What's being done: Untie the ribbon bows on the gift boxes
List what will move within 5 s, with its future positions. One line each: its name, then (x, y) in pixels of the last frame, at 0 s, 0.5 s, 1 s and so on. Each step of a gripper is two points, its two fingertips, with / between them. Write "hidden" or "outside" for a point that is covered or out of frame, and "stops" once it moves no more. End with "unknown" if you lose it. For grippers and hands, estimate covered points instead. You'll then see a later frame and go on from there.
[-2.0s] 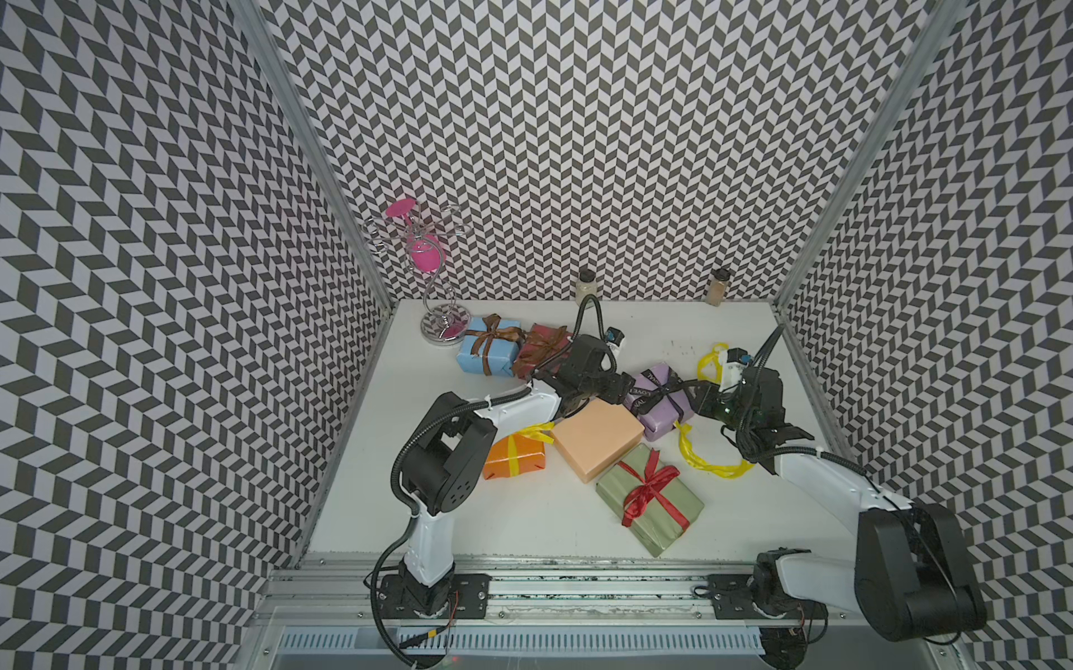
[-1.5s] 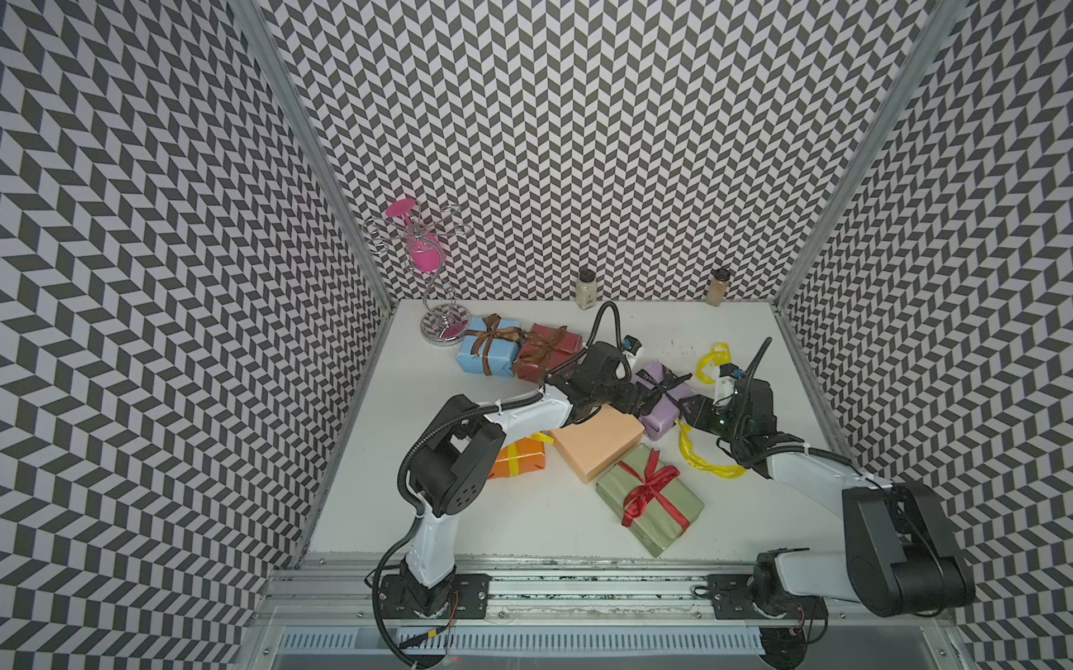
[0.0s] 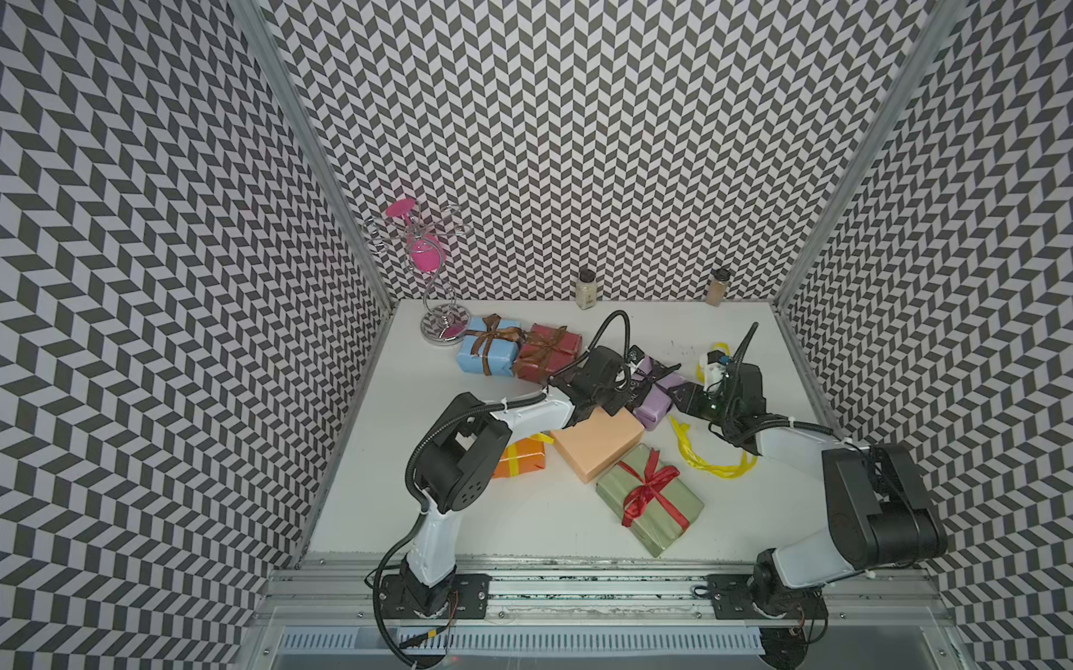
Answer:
purple gift box: (654, 392) (654, 392) (654, 392) (655, 392) (657, 391) (656, 390) (653, 388) (644, 385) (634, 383) (625, 383) (618, 387)
black ribbon: (654, 382) (654, 382) (653, 382) (652, 381) (652, 379) (652, 379) (648, 379) (642, 377) (634, 375) (626, 373) (620, 373)
left gripper: (650, 387)/(639, 407) (646, 384)/(635, 406) (640, 382)/(628, 403) (648, 379)/(635, 403) (657, 375)/(641, 401) (656, 372)/(639, 399) (641, 377)/(633, 389) (627, 380)/(622, 387) (620, 375)/(617, 380) stops
right gripper: (669, 389)/(669, 397) (669, 389)/(669, 397) (669, 389)/(669, 397) (669, 389)/(669, 397) (668, 389)/(668, 397) (666, 389)/(667, 397) (666, 389)/(667, 397) (666, 389)/(667, 397) (660, 386)/(662, 399) (655, 382)/(657, 396) (647, 378)/(648, 390)

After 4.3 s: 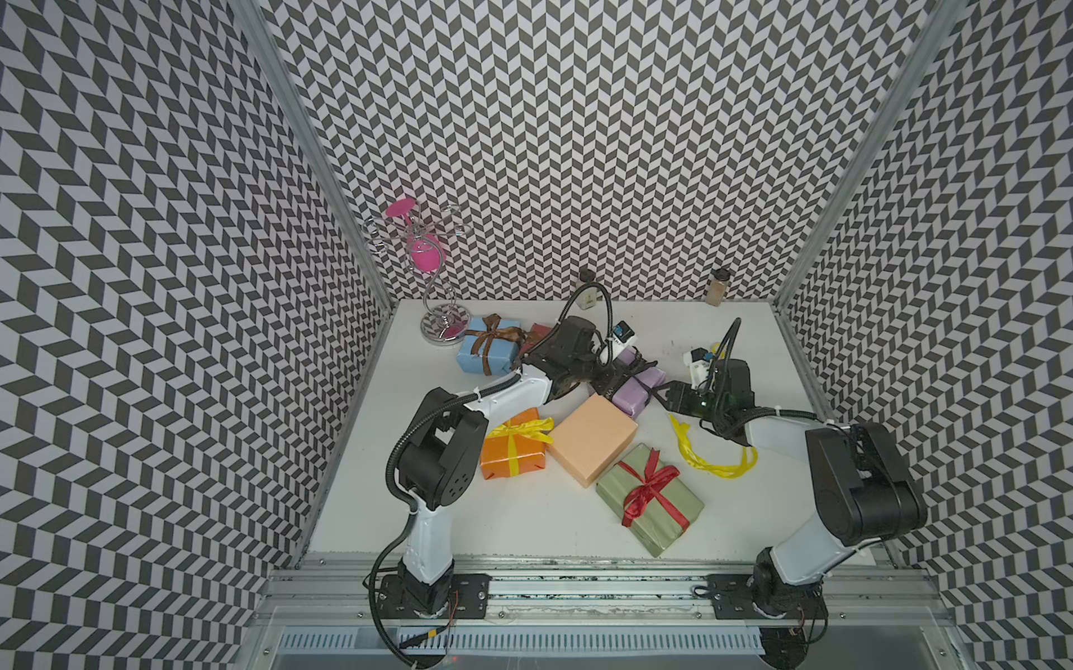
left gripper: (617, 372)/(614, 377) (617, 368)/(614, 374) (617, 368)/(614, 374) (614, 356)/(611, 361) (605, 331)/(604, 336) (591, 315)/(588, 323) (587, 330)/(580, 349) (594, 362)/(586, 377) (598, 382)/(591, 396) stops
right gripper: (657, 385)/(659, 400) (652, 379)/(654, 392) (640, 377)/(642, 387) (640, 374)/(642, 384) (640, 374)/(642, 384) (643, 373)/(645, 385) (654, 371)/(658, 390) (651, 372)/(659, 391) (640, 385)/(649, 401) (651, 393)/(656, 404) (670, 404)/(673, 414)

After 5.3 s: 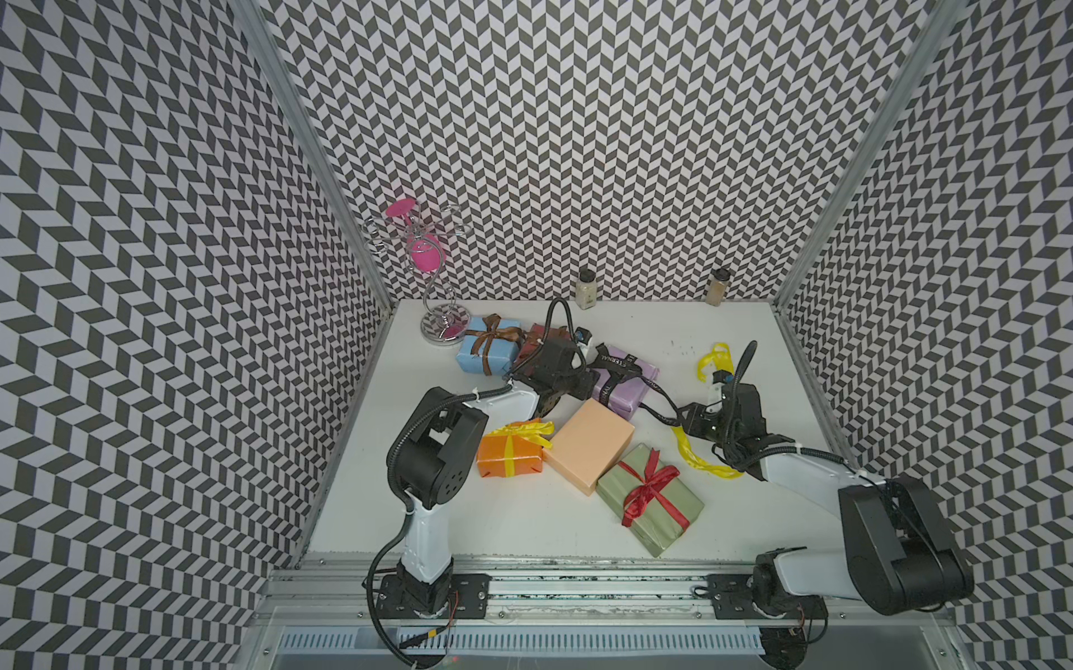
left gripper: (599, 379)/(592, 392) (599, 379)/(592, 392) (599, 379)/(592, 392) (598, 378)/(591, 392) (597, 375)/(589, 390) (595, 372)/(587, 388) (597, 371)/(588, 389) (616, 376)/(602, 397) (621, 375)/(606, 397) stops
right gripper: (682, 412)/(684, 420) (660, 374)/(670, 396) (642, 378)/(653, 396) (643, 381)/(649, 394) (653, 379)/(659, 394) (664, 376)/(669, 395) (669, 375)/(674, 396) (649, 381)/(657, 400) (642, 381)/(650, 399) (637, 381)/(645, 398) (631, 380)/(640, 396)

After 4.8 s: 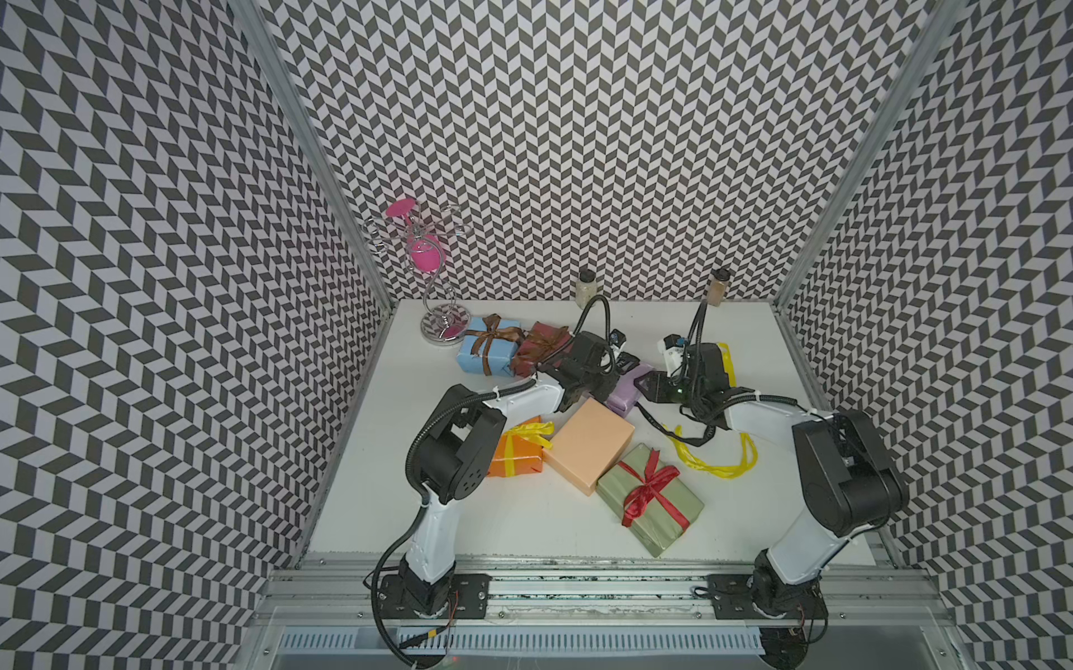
purple gift box: (620, 384) (617, 384) (607, 384) stops
black ribbon: (627, 385) (624, 385) (619, 385) (614, 379) (605, 358) (583, 322) (552, 290) (495, 310) (430, 341) (416, 369) (414, 397)
left gripper: (624, 370)/(609, 394) (623, 369)/(609, 389) (617, 363)/(612, 372) (613, 354)/(609, 359) (603, 325)/(599, 330) (567, 268)/(563, 273) (516, 207)/(511, 212) (447, 182)/(440, 187) (372, 167)/(364, 171) (370, 218)/(364, 221) (387, 285)/(382, 288)
right gripper: (634, 380)/(642, 397) (628, 379)/(636, 395) (622, 375)/(630, 392) (619, 373)/(628, 390) (615, 370)/(623, 389) (614, 370)/(622, 389) (614, 370)/(622, 389) (614, 371)/(623, 389) (614, 372)/(624, 390) (618, 373)/(627, 392) (624, 375)/(632, 394)

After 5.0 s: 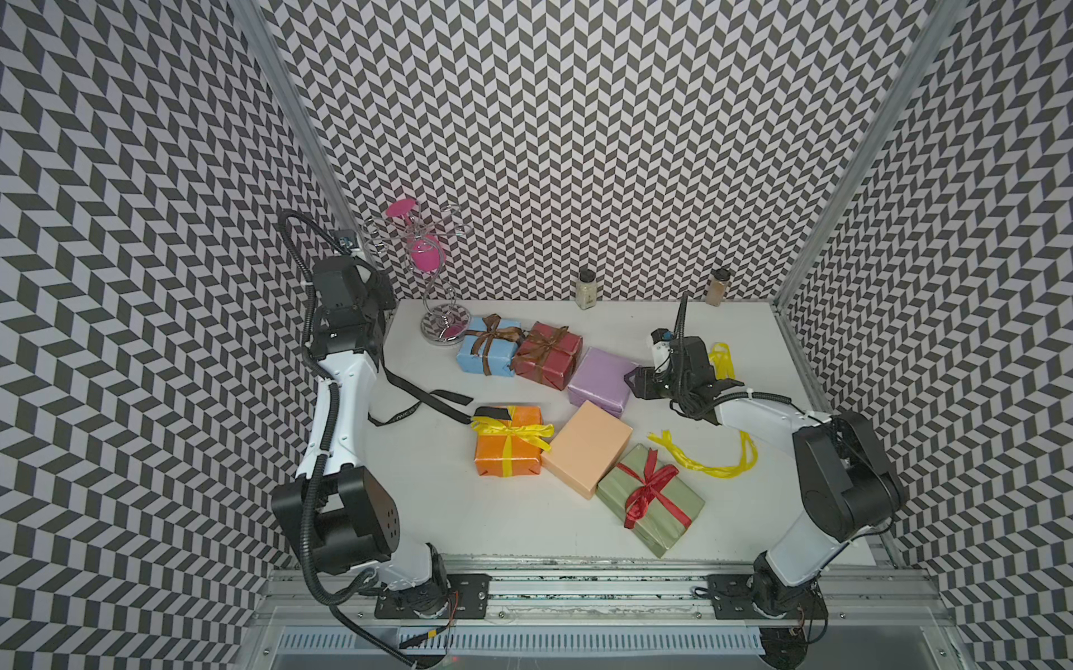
green gift box with red bow: (649, 497) (649, 497) (649, 497) (649, 497) (649, 498) (649, 495) (654, 472) (660, 461) (664, 454) stops
left gripper: (387, 285)/(382, 288) (417, 314)/(408, 323) (472, 338)/(464, 352) (546, 372)/(537, 391) (570, 407)/(558, 429) (570, 404)/(558, 427) (568, 402)/(557, 425) (586, 417)/(571, 442) (608, 429)/(591, 455) (630, 433)/(614, 457) (644, 435)/(629, 458)
right gripper: (624, 375)/(632, 394) (627, 375)/(635, 395) (628, 385)/(638, 405) (630, 428)/(641, 451) (631, 490)/(641, 516) (629, 511)/(639, 535) (647, 479)/(654, 504) (654, 455)/(661, 480) (657, 454)/(666, 479) (656, 480)/(666, 505) (658, 488)/(667, 512)

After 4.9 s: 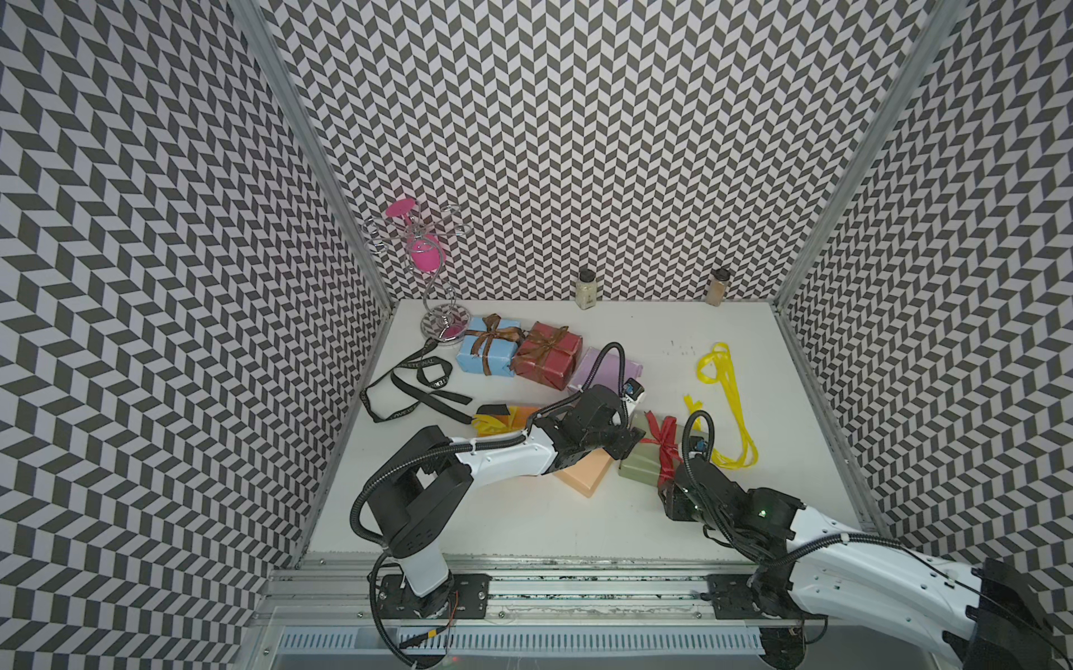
green gift box with red bow: (664, 454) (666, 454) (666, 454) (666, 453) (665, 452) (664, 451) (662, 456) (656, 474) (649, 488) (642, 481) (641, 481)
left gripper: (644, 434)/(629, 457) (644, 437)/(629, 459) (646, 439)/(629, 461) (646, 439)/(629, 461) (646, 439)/(629, 461) (647, 439)/(629, 461) (647, 439)/(629, 460) (645, 438)/(630, 460) (643, 437)/(630, 458) (638, 438)/(623, 460) (615, 468)/(597, 490)
right gripper: (659, 491)/(667, 514) (655, 477)/(665, 504) (654, 474)/(663, 500) (649, 477)/(660, 502) (642, 477)/(656, 503) (647, 469)/(658, 495) (650, 460)/(659, 486) (648, 444)/(659, 470) (648, 433)/(660, 458) (651, 434)/(663, 461) (655, 425)/(665, 455)

